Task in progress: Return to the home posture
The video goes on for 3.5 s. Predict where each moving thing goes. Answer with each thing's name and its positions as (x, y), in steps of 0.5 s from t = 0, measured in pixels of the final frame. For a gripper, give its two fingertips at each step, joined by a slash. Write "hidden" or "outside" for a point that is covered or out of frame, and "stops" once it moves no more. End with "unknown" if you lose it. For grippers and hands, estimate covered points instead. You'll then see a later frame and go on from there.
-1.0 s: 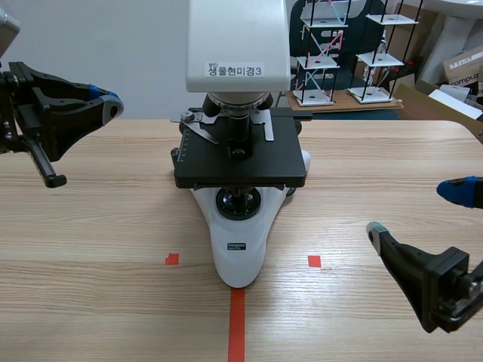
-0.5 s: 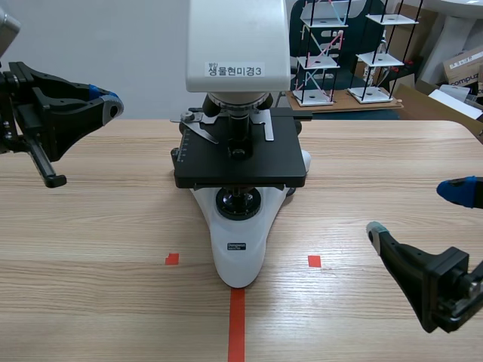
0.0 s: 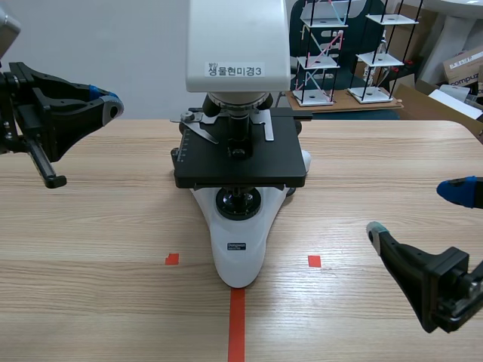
robot's left gripper: (120, 103)/(120, 103) (121, 109)/(121, 109) (65, 137)/(65, 137) outside/(52, 216) outside/(50, 240) stops

